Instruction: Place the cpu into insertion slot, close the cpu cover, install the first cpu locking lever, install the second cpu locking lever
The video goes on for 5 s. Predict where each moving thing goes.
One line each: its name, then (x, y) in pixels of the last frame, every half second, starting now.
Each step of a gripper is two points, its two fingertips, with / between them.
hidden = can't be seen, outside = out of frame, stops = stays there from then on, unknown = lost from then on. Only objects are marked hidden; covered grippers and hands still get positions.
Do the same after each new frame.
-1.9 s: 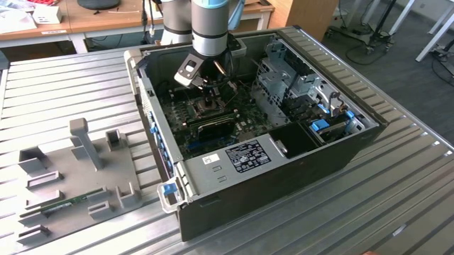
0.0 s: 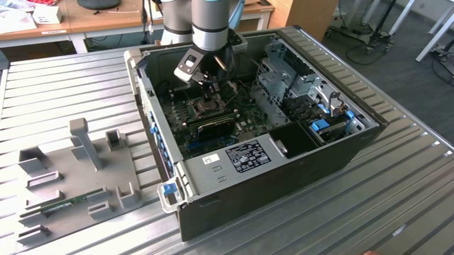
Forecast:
gripper: (209, 101)/(209, 101) (209, 98)/(209, 98) (209, 96)/(209, 96) (209, 95)/(209, 95) stops

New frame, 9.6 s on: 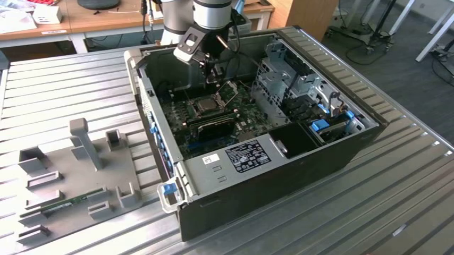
gripper: (210, 88)/(210, 88) (211, 88)/(211, 88) (212, 88)/(212, 87) (212, 88)/(212, 87) (213, 87)/(213, 87) (215, 87)/(215, 87) (217, 86)/(217, 86) stops

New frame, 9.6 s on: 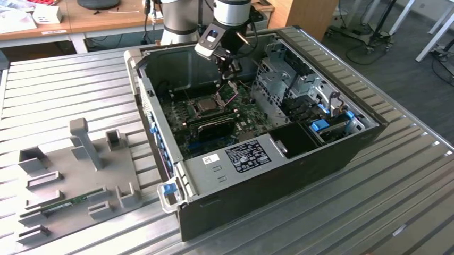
gripper: (225, 84)/(225, 84) (226, 83)/(226, 83) (229, 83)/(229, 82) (232, 82)/(232, 82) (234, 81)/(234, 81) (237, 80)/(237, 80) (239, 80)/(239, 80) (241, 80)/(241, 80) (241, 82)/(241, 81) stops

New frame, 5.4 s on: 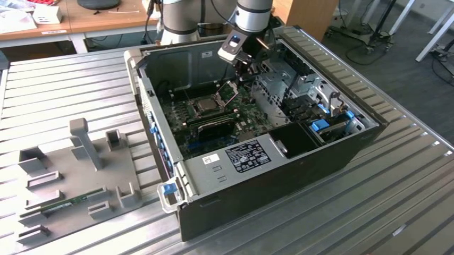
metal cpu socket cover: (226, 94) (226, 94) (226, 93) (224, 93) (221, 92) (214, 98) (208, 105) stops
gripper: (241, 85)/(241, 84) (241, 85)/(241, 85) (239, 86)/(239, 86) (235, 87)/(235, 87) (230, 88)/(230, 88) (225, 90)/(225, 89) (221, 90)/(221, 90) (221, 91)/(221, 90) (219, 92)/(219, 91) (218, 92)/(218, 92) (214, 94)/(214, 93)

